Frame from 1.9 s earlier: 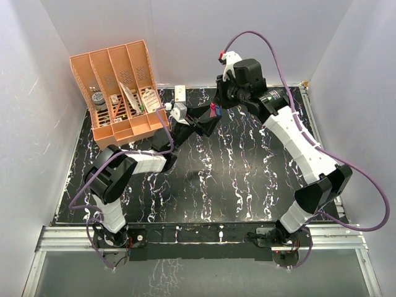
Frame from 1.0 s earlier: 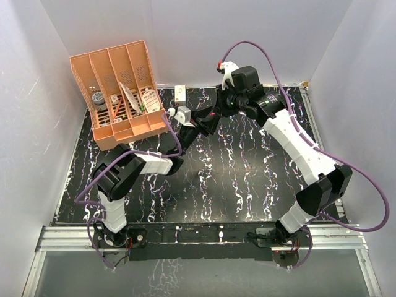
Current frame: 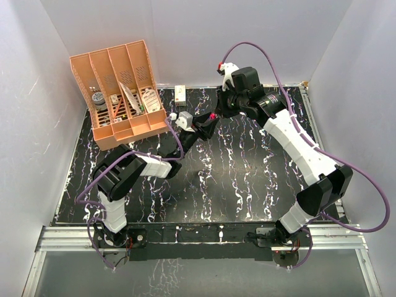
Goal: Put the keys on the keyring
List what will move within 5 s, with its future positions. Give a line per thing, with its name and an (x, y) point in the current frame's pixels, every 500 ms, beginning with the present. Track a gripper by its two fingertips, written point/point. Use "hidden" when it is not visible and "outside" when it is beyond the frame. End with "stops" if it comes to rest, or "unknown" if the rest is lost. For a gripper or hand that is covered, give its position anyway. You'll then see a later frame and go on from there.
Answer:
keyring with pink strap and blue key: (212, 116) (211, 116) (210, 115) (210, 115) (211, 113) (215, 112) (221, 121) (226, 128) stops
robot's left gripper: (211, 112)/(218, 116) (211, 113)/(216, 116) (211, 111)/(216, 115) (210, 108)/(218, 113) (208, 108)/(217, 114) (205, 108)/(216, 115) (196, 116)/(208, 122) (205, 111)/(214, 120) (213, 117)/(219, 126) (213, 116)/(219, 123) (215, 114)/(220, 121)
robot's right gripper: (216, 111)/(217, 110) (217, 112)/(218, 112) (218, 113)/(219, 112) (219, 113)/(219, 113) (220, 117)/(221, 117) (220, 120)/(221, 120) (221, 120)/(222, 120) stops

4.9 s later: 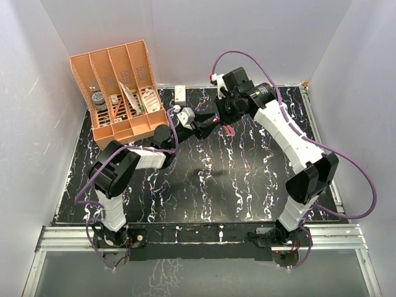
keyring with pink strap and blue key: (226, 127) (226, 128) (228, 127) (229, 125) (226, 122) (214, 112) (208, 108) (204, 106) stops
robot's left gripper: (215, 114)/(220, 121) (217, 118)/(219, 122) (218, 119)/(219, 121) (218, 120)/(219, 121) (216, 117)/(217, 118) (206, 110)/(206, 110) (204, 109)/(204, 109) (199, 109)/(199, 109) stops
robot's right gripper: (221, 123)/(222, 123) (220, 124)/(221, 123) (220, 124)/(221, 124) (220, 124)/(220, 123) (217, 112)/(227, 108) (218, 116)/(227, 113) (211, 109)/(218, 107) (207, 109)/(213, 107) (205, 105)/(210, 104) (202, 105)/(207, 104) (202, 105)/(206, 105)

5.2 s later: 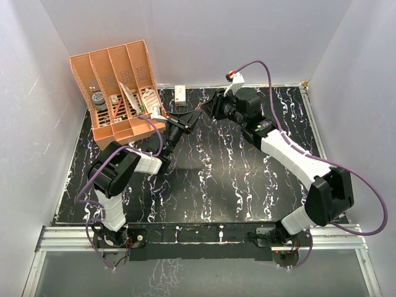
keyring with pink strap and blue key: (202, 106) (202, 106) (202, 108) (205, 114) (213, 109) (213, 109) (212, 115) (210, 122) (209, 126) stops
robot's left gripper: (201, 110)/(201, 109) (201, 108)/(201, 108) (202, 109)/(201, 108) (199, 111)/(199, 107) (203, 105)/(206, 106) (207, 112)/(215, 116) (201, 115)/(213, 122) (202, 114)/(214, 122) (204, 116)/(216, 124) (202, 118)/(215, 126) (199, 120)/(213, 128)
robot's right gripper: (202, 105)/(206, 105) (202, 106)/(205, 106) (203, 106)/(204, 106) (208, 103)/(208, 103) (215, 97)/(216, 97) (216, 96)/(217, 96) (214, 104)/(215, 104) (212, 111)/(213, 111) (212, 118)/(213, 117) (215, 123)/(216, 123) (216, 128)/(217, 128)

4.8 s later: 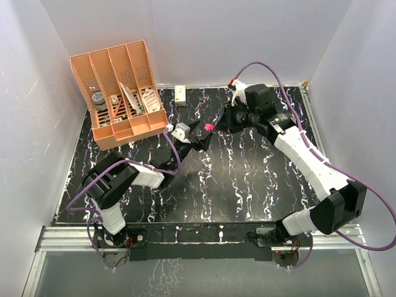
keyring with pink strap and blue key: (209, 127) (210, 126) (217, 123) (217, 118) (217, 117) hidden (202, 123) (199, 131) (200, 134) (202, 145) (207, 145)
robot's left gripper: (199, 120)/(213, 128) (199, 120)/(213, 129) (193, 119)/(208, 126) (176, 112)/(193, 117) (176, 112)/(193, 117) (178, 113)/(196, 119) (192, 120)/(207, 131) (193, 123)/(209, 134) (190, 123)/(207, 133) (183, 121)/(200, 129) (181, 121)/(198, 129)
robot's right gripper: (216, 127)/(217, 127) (217, 131)/(218, 130) (221, 126)/(222, 125) (219, 119)/(220, 118) (222, 111)/(223, 110) (213, 116)/(214, 116) (204, 115)/(205, 114) (202, 125)/(203, 124) (204, 132)/(205, 132) (209, 139)/(210, 138) (213, 138)/(214, 138)

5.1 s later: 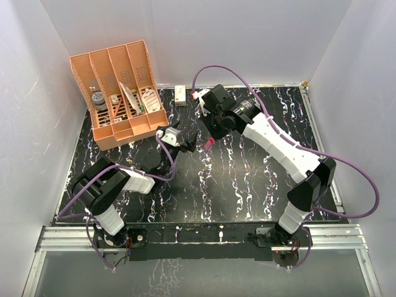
keyring with pink strap and blue key: (209, 144) (214, 128) (217, 113) (218, 101) (236, 91) (198, 114) (194, 117) (207, 115) (214, 113) (198, 131) (202, 129)
robot's left gripper: (180, 121)/(198, 129) (176, 121)/(194, 128) (174, 119)/(193, 127) (167, 113)/(186, 119) (164, 112)/(184, 118) (163, 114)/(183, 120) (163, 114)/(183, 120) (162, 114)/(182, 120) (162, 114)/(182, 120) (155, 113)/(176, 118) (155, 113)/(176, 118)
robot's right gripper: (213, 136)/(214, 136) (219, 121)/(220, 121) (217, 103)/(218, 102) (220, 93)/(221, 93) (239, 87)/(240, 87) (210, 103)/(210, 103) (207, 105)/(208, 104) (218, 102)/(219, 101) (217, 103)/(218, 103) (204, 119)/(205, 119) (208, 117)/(208, 116)

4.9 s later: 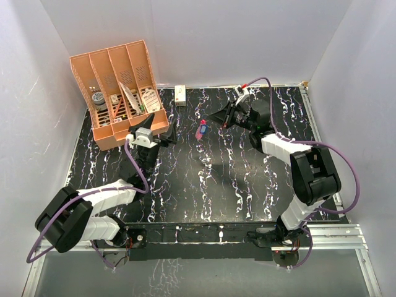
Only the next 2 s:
keyring with pink strap and blue key: (201, 129) (206, 130) (203, 143) (199, 151) (199, 151)
robot's left gripper: (154, 113)/(175, 118) (155, 114)/(176, 118) (157, 114)/(177, 119) (158, 108)/(181, 112) (155, 109)/(179, 112)
robot's right gripper: (208, 116)/(208, 116) (207, 122)/(208, 122) (210, 120)/(214, 120) (222, 111)/(237, 112) (237, 108)/(256, 115)

